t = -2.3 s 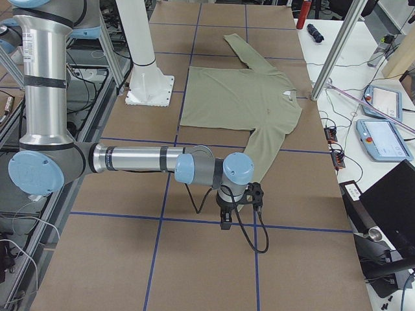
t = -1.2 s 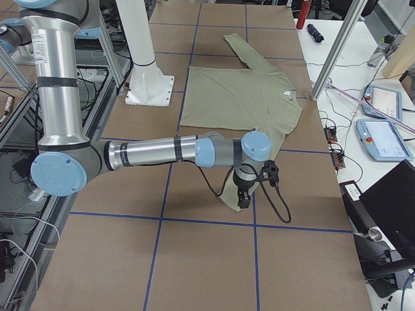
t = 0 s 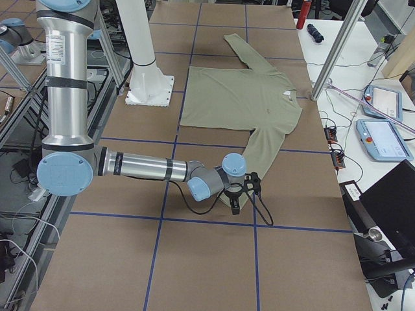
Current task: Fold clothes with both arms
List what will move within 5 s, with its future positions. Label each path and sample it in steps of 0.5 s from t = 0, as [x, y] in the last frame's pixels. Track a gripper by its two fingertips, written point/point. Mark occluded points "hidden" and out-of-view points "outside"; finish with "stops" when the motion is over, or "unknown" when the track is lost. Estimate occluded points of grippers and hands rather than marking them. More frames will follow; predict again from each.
olive green long-sleeve shirt: [245, 105] [245, 105] [245, 105] [245, 105] [245, 105] [246, 104] [245, 102] [244, 100] [242, 98] stops
robot's right gripper: [231, 192]/[234, 211] [229, 195]/[232, 213] [227, 195]/[231, 212] [228, 200]/[230, 206] [232, 195]/[233, 196] [248, 167]/[248, 168] [266, 116]/[266, 116] [266, 73]/[266, 74] [260, 59]/[260, 60] [252, 60]/[252, 60] [249, 60]/[249, 61]

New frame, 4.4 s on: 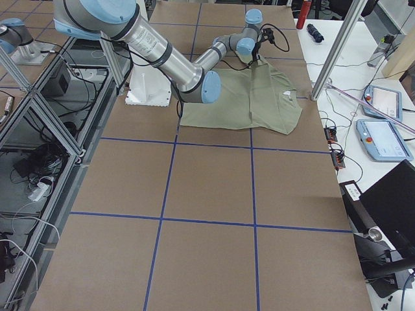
robot's left gripper: outside outside outside outside [242, 5]/[240, 10] [235, 17]/[234, 21] [229, 29]/[231, 34] [229, 31]/[231, 37] stops
robot's right gripper: [254, 60]/[254, 61] [249, 60]/[249, 60] [248, 56]/[249, 59] [246, 45]/[248, 55] [247, 55]/[248, 67] [252, 74]/[252, 86] [248, 97]/[251, 109] [246, 103]/[249, 115] stops

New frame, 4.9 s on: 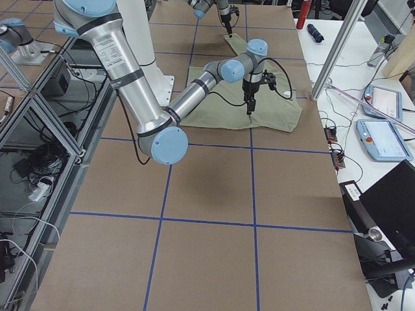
robot's left gripper: [228, 32]/[230, 37] [228, 33]/[230, 38] [228, 35]/[229, 38] [229, 36]/[229, 36] [231, 36]/[231, 36] [242, 40]/[242, 40] [256, 46]/[257, 46] [253, 55]/[253, 55] [245, 76]/[245, 76] [243, 87]/[243, 88] [233, 98]/[238, 100]
robot's right gripper: [245, 101]/[248, 114] [246, 102]/[249, 114] [247, 101]/[249, 114] [247, 101]/[250, 114] [247, 103]/[249, 116] [242, 114]/[243, 128] [237, 129]/[239, 143] [236, 131]/[237, 146] [236, 129]/[237, 145] stops

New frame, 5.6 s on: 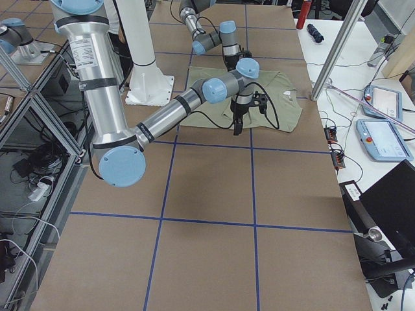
robot's left gripper: [233, 85]/[238, 89] [226, 61]/[228, 65] [220, 44]/[219, 49] [219, 42]/[218, 46] [220, 42]/[219, 46] [220, 42]/[219, 46] [220, 42]/[219, 46] [220, 42]/[219, 46] [219, 43]/[218, 48] [207, 51]/[208, 57] [193, 61]/[193, 69]
robot's right gripper: [235, 119]/[236, 134] [222, 108]/[221, 123] [203, 108]/[200, 121] [191, 111]/[188, 123] [188, 116]/[185, 127] [187, 117]/[184, 128] [186, 119]/[184, 128] [185, 123]/[184, 124] [185, 118]/[185, 118] [186, 112]/[186, 112] [187, 110]/[187, 111]

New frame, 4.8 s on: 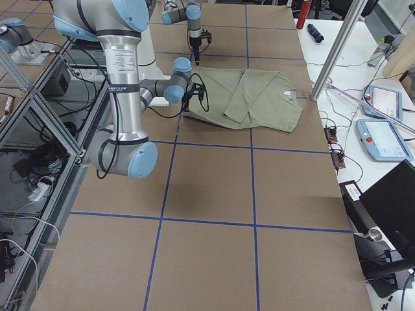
olive green long-sleeve shirt: [243, 98] [243, 98] [243, 98] [243, 98] [243, 98] [243, 98] [235, 96] [227, 95] [230, 96] [235, 98] [239, 99]
robot's left gripper: [198, 57]/[198, 64] [192, 63]/[192, 71] [192, 64]/[193, 71] [193, 65]/[193, 71] [192, 67]/[193, 70] [192, 68]/[192, 68] [190, 59]/[190, 59] [179, 50]/[179, 50] [176, 48]/[176, 48] [200, 42]/[200, 42] [228, 43]/[228, 43]
robot's right gripper: [187, 111]/[186, 111] [187, 110]/[187, 111] [187, 110]/[187, 111] [188, 110]/[187, 110] [188, 110]/[188, 110] [188, 110]/[188, 110] [184, 109]/[184, 109] [168, 104]/[168, 104] [173, 104]/[172, 104] [203, 104]/[203, 105] [234, 100]/[234, 100]

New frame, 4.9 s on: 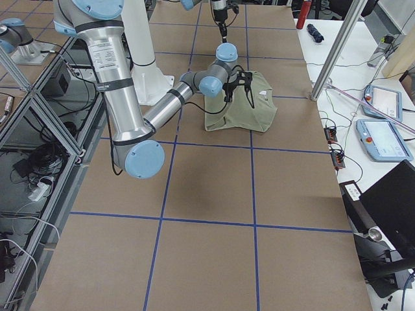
robot's left gripper: [224, 42]/[224, 42] [244, 51]/[244, 51] [252, 58]/[252, 59] [256, 62]/[256, 62] [257, 62]/[257, 62] [259, 62]/[259, 62] [259, 56]/[263, 61] stops
robot's right gripper: [230, 100]/[230, 101] [255, 105]/[255, 105] [264, 113]/[264, 114] [267, 119]/[267, 120] [269, 115]/[269, 115] [269, 114]/[268, 116] [267, 108]/[266, 118] [241, 111]/[239, 125] [227, 118]/[225, 131] [223, 119]/[222, 130] [220, 125]/[220, 126]

